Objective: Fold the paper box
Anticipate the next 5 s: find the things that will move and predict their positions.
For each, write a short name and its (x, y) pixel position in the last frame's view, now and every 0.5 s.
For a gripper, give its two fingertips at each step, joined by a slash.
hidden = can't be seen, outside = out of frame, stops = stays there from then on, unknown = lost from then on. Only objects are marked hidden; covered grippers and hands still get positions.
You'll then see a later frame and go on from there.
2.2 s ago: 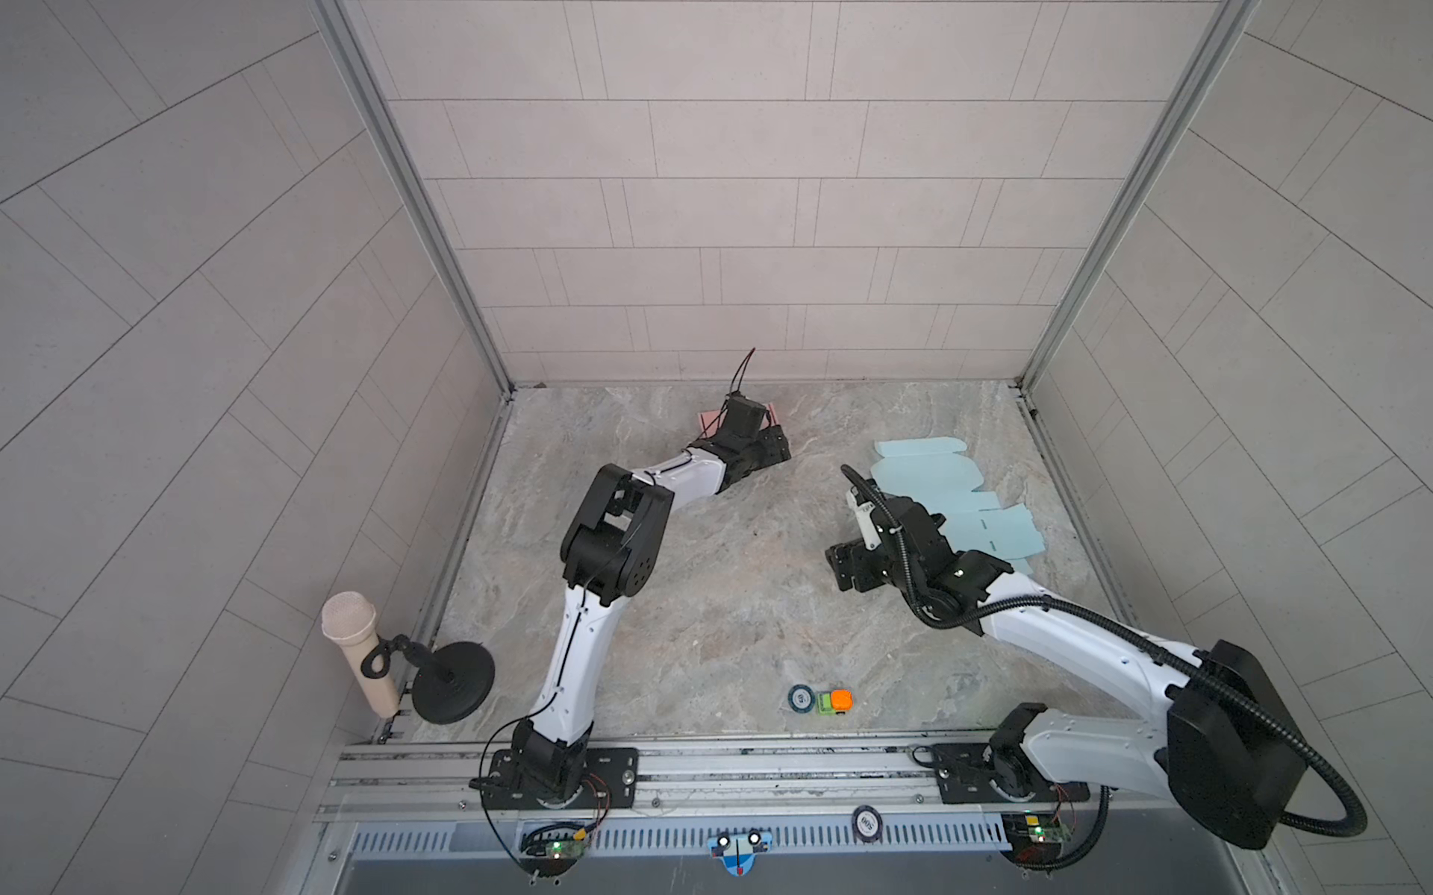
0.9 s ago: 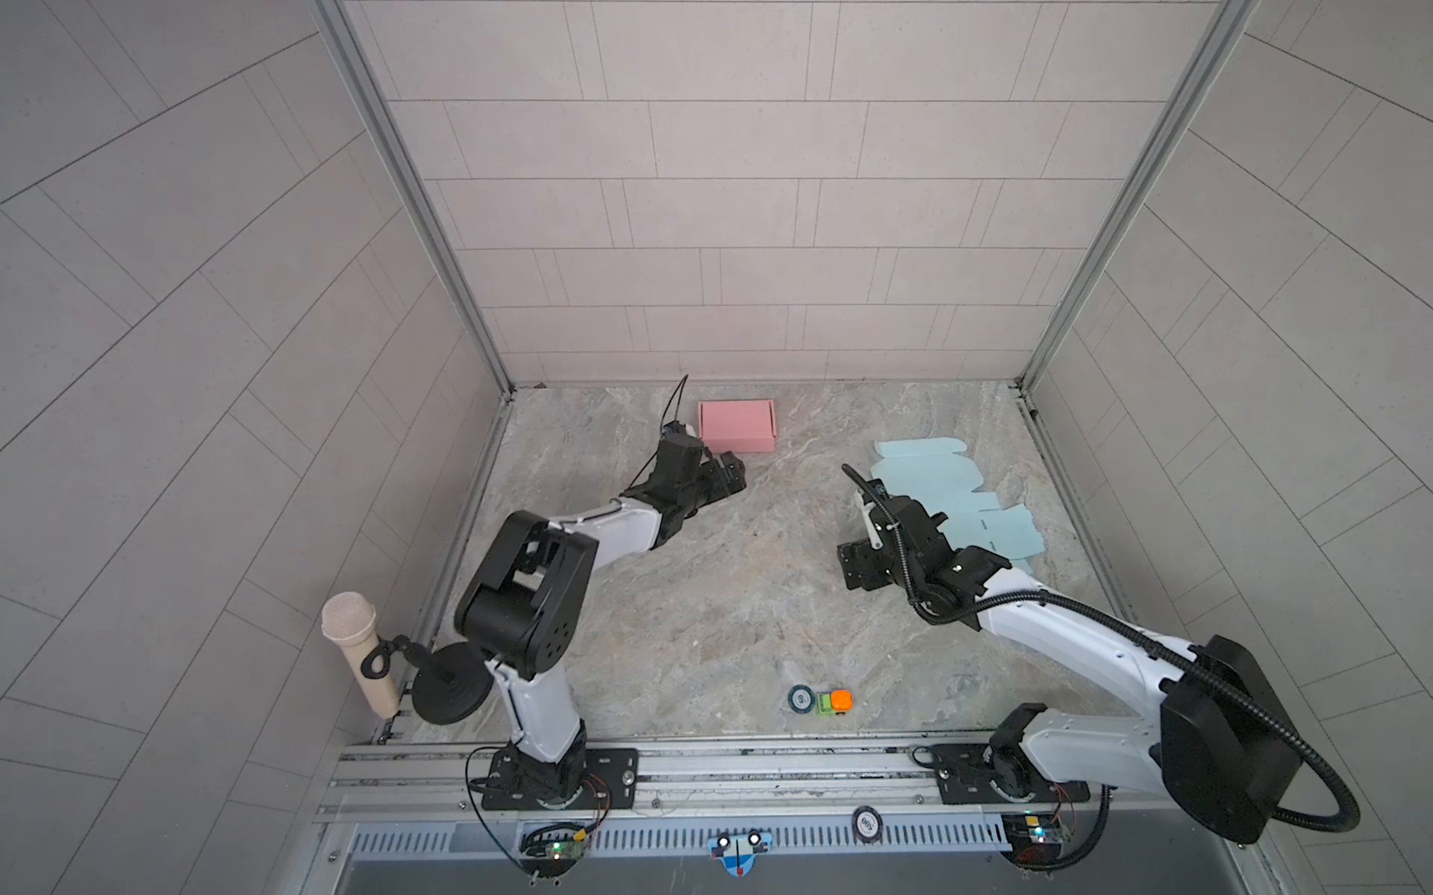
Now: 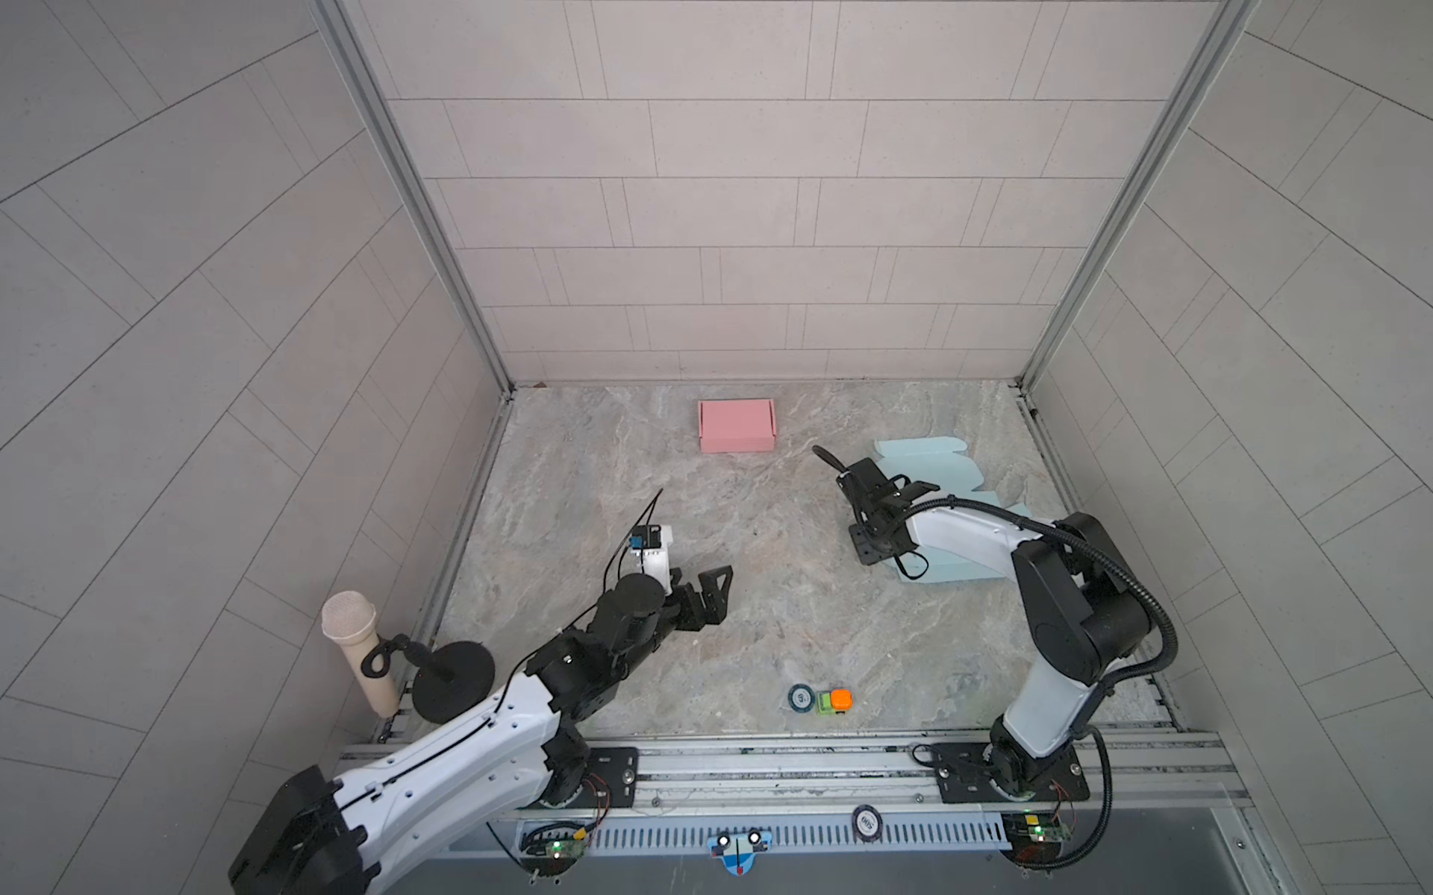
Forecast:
light blue paper box: (949, 508) (933, 508) (897, 513) (797, 541) (778, 578) (781, 580) (782, 579) (776, 577) (769, 575) (760, 581) (759, 588)
left gripper: (701, 573)/(732, 566) (695, 578)/(725, 570) (679, 575)/(708, 565) (639, 546)/(671, 534) (668, 549)/(697, 545) (733, 550)/(756, 559) (740, 549)/(760, 561) (734, 555)/(756, 567) (728, 561)/(751, 573) stops
right gripper: (853, 537)/(864, 526) (849, 543)/(859, 533) (836, 563)/(845, 554) (788, 630)/(797, 618) (774, 658)/(783, 644) (807, 637)/(818, 619) (852, 628)/(862, 610) (844, 614)/(854, 595) (837, 600)/(845, 580) (827, 585)/(833, 567) (825, 577)/(830, 564)

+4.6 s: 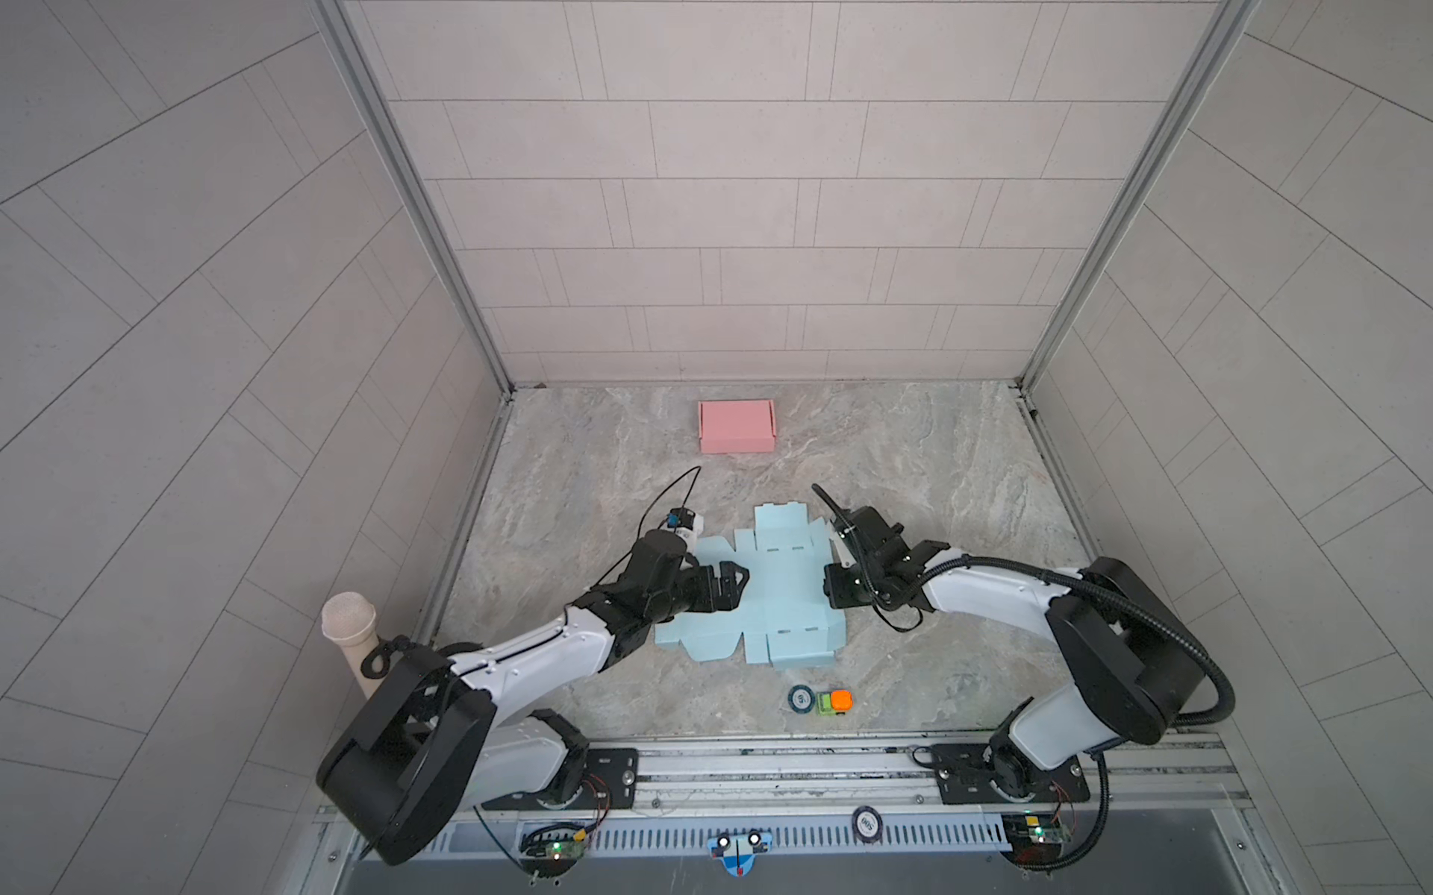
left gripper: (725, 562)/(750, 571) (722, 563)/(745, 574) (721, 567)/(739, 576) (726, 558)/(739, 567) (743, 528)/(754, 537) (766, 490)/(775, 499) (768, 490)/(777, 499) (771, 490)/(780, 499) (762, 477)/(771, 486) (764, 454)/(773, 463) (771, 469)/(778, 478)
right gripper: (824, 582)/(828, 566) (826, 575)/(830, 563) (824, 565)/(828, 555) (822, 554)/(826, 545) (817, 554)/(822, 546) (808, 559)/(815, 553) (807, 561)/(814, 554) stops

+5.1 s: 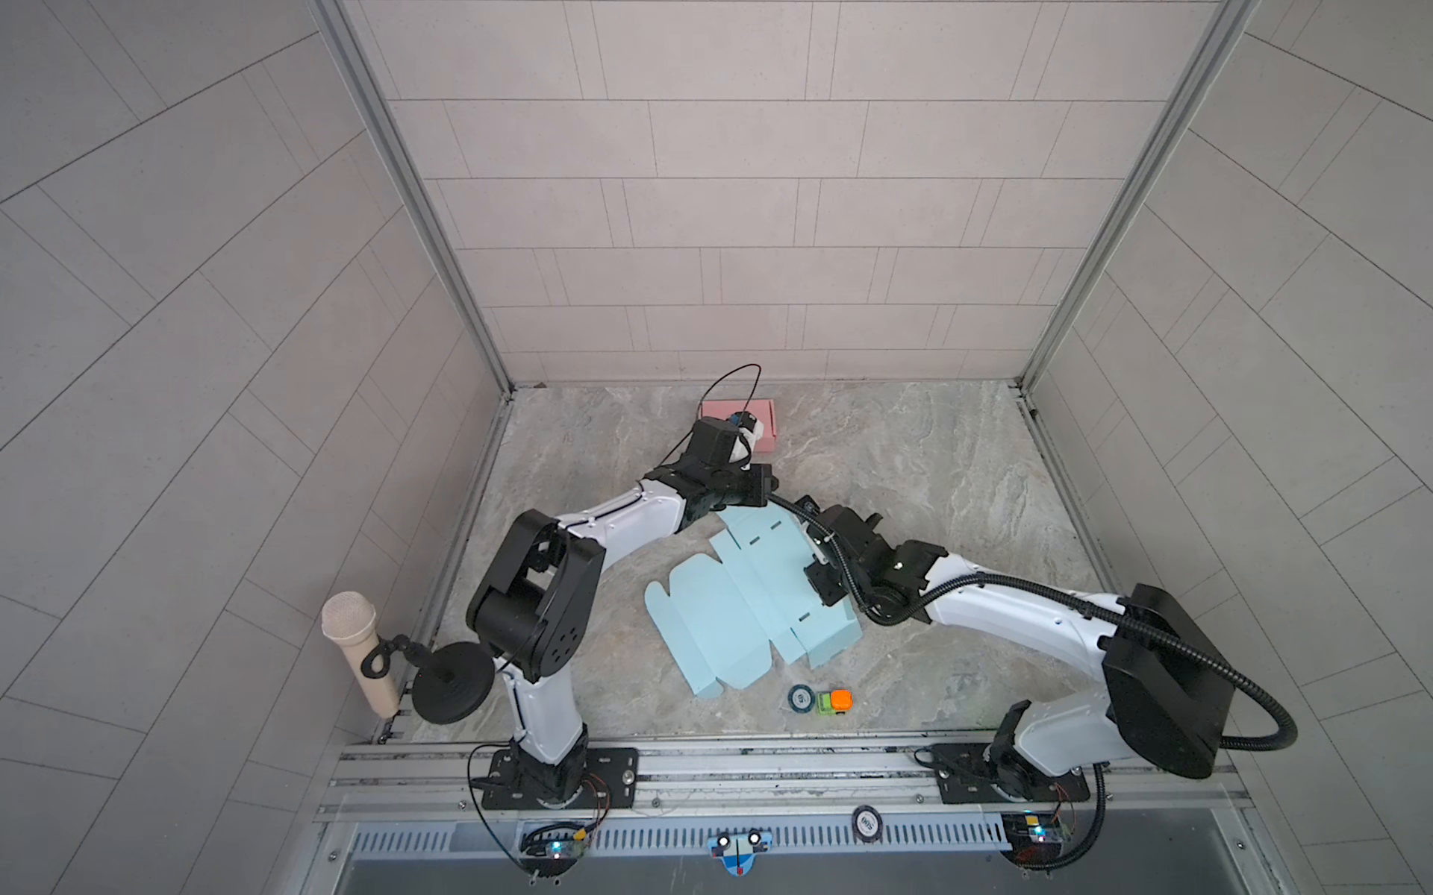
left gripper: (773, 474)/(779, 483) (775, 501)/(782, 510) (757, 522)/(764, 532) (730, 529)/(737, 540) (738, 532)/(745, 541) (750, 544)/(757, 553) (734, 535)/(741, 541) (708, 517)/(714, 524) (702, 483)/(709, 492) (711, 489)/(718, 497) (721, 507)/(728, 514)
right gripper: (804, 571)/(811, 564) (804, 571)/(811, 564) (803, 571)/(810, 564) (802, 571)/(808, 564) (802, 571)/(808, 564) (804, 573)/(811, 566) (757, 559)/(764, 553) (746, 580)/(752, 571) (727, 594)/(734, 585) (716, 603)/(723, 594) (712, 612)/(719, 603)

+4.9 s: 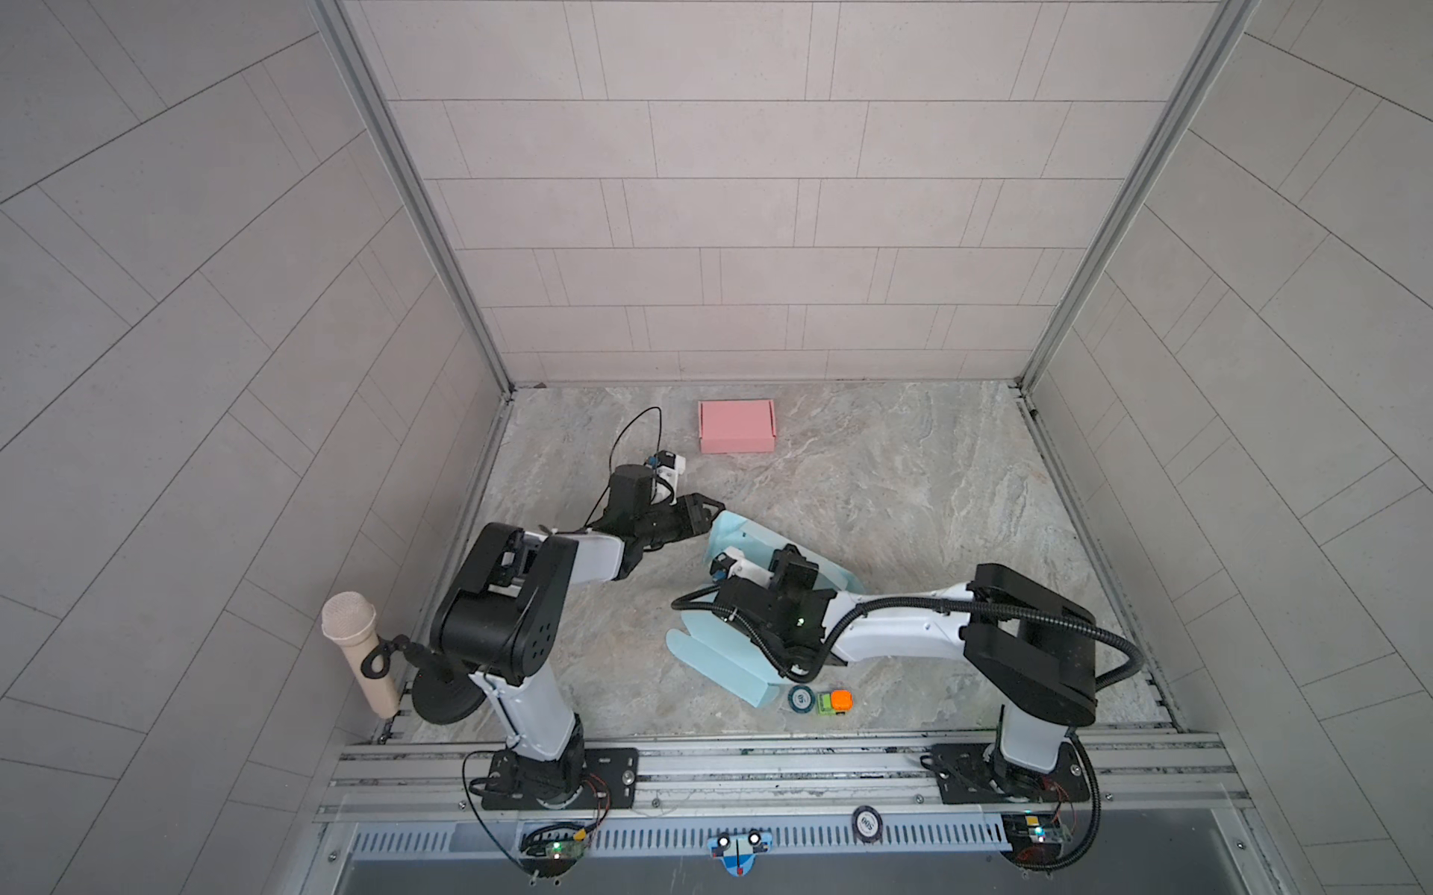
light blue paper box: (757, 606) (761, 624) (764, 629) (761, 630) (759, 631) (757, 633) (755, 630) (755, 631) (751, 635) (745, 637) (738, 639)
left gripper: (721, 501)/(728, 508) (723, 533)/(730, 539) (716, 559)/(723, 568) (718, 567)/(724, 577) (719, 575)/(725, 586) (725, 573)/(730, 582) (722, 567)/(726, 576) (719, 566)/(725, 571) (721, 566)/(729, 571) (718, 569)/(726, 574) (714, 575)/(721, 582)
right gripper: (712, 609)/(719, 600) (714, 626)/(721, 618) (725, 626)/(732, 618) (724, 629)/(731, 620) (723, 631)/(730, 622) (723, 633)/(730, 624) (738, 626)/(745, 617) (766, 551)/(775, 546) (747, 552)/(755, 546) (735, 560)/(741, 553) (728, 567)/(734, 560)

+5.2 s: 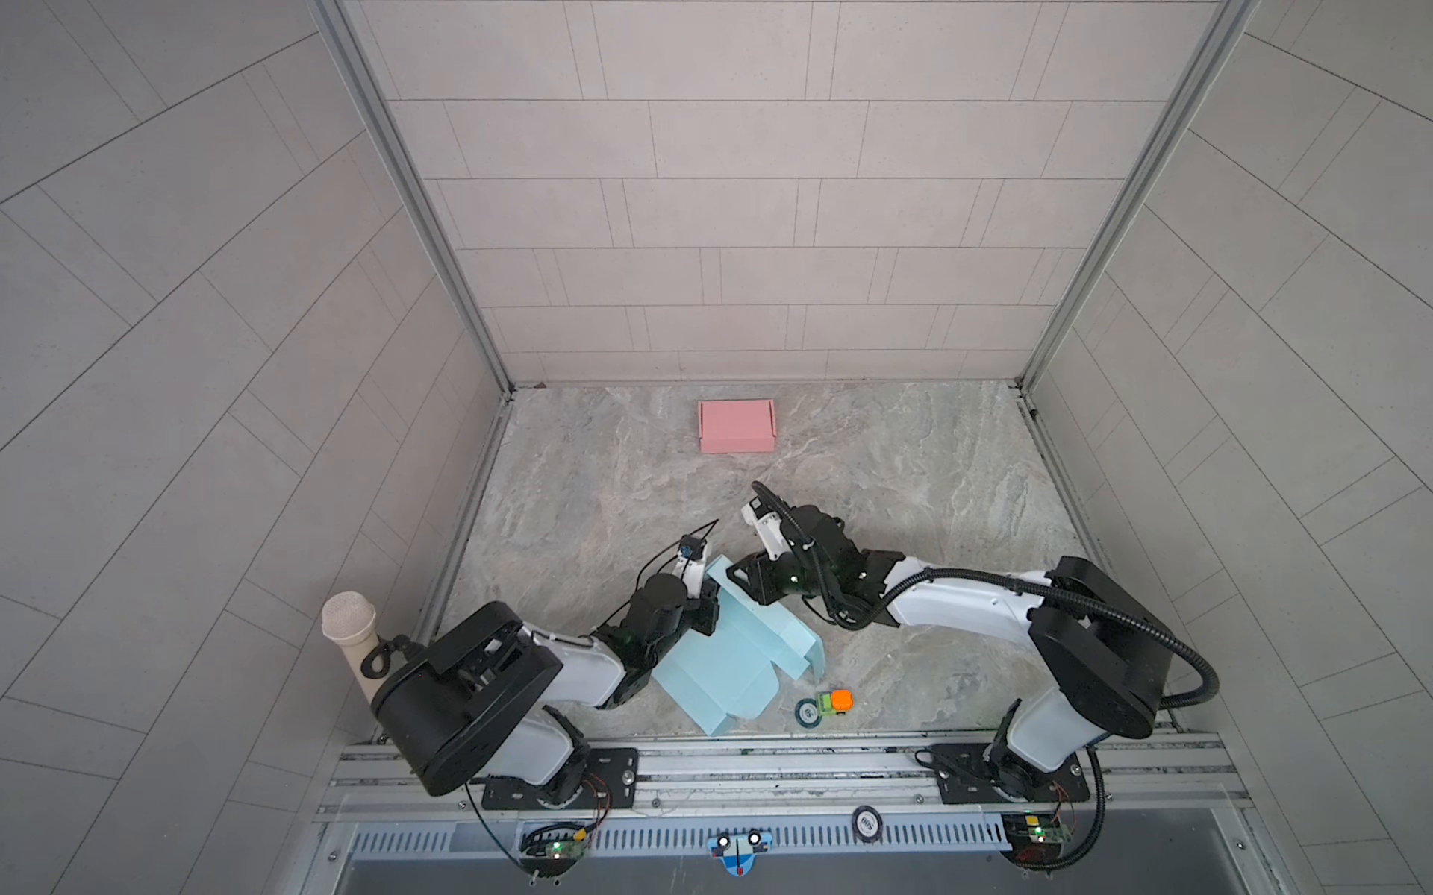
light blue paper box: (734, 640) (732, 642) (732, 642) (732, 642) (730, 642) (728, 642) (730, 642) (732, 642) (738, 629) (743, 608) (742, 610)
left gripper: (712, 580)/(719, 586) (712, 582)/(719, 588) (712, 584)/(719, 591) (710, 588)/(717, 595) (704, 591)/(711, 597) (699, 591)/(708, 597) (699, 586)/(708, 591) (699, 584)/(708, 588) (697, 572)/(706, 577) (693, 557)/(702, 562) (690, 562)/(699, 566)
right gripper: (725, 573)/(732, 566) (725, 573)/(732, 566) (725, 575)/(732, 568) (728, 581)/(734, 575) (729, 584)/(736, 577) (734, 584)/(741, 577) (739, 580)/(746, 575) (741, 580)/(748, 573) (772, 571)/(779, 563) (804, 557)/(811, 548) (802, 569)/(809, 560)

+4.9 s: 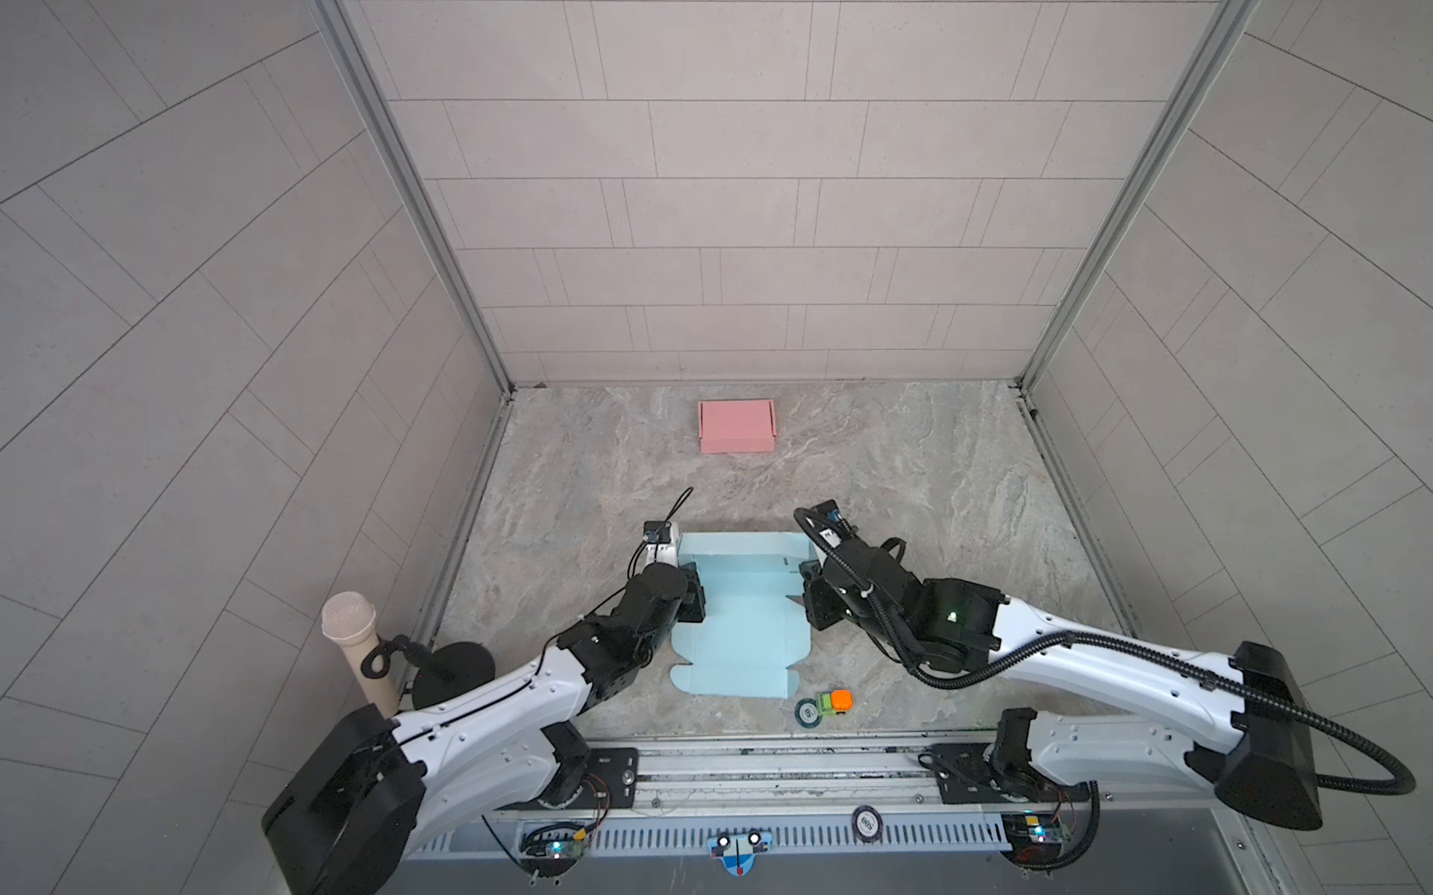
right gripper: (799, 571)/(806, 562) (815, 562)/(822, 555) (811, 550)/(817, 544) (798, 557)/(805, 550) (812, 555)/(821, 547) (810, 580)/(824, 567) (794, 574)/(808, 559) (794, 574)/(810, 561) (840, 579)/(855, 562) (841, 585)/(856, 565) (805, 593)/(819, 573)

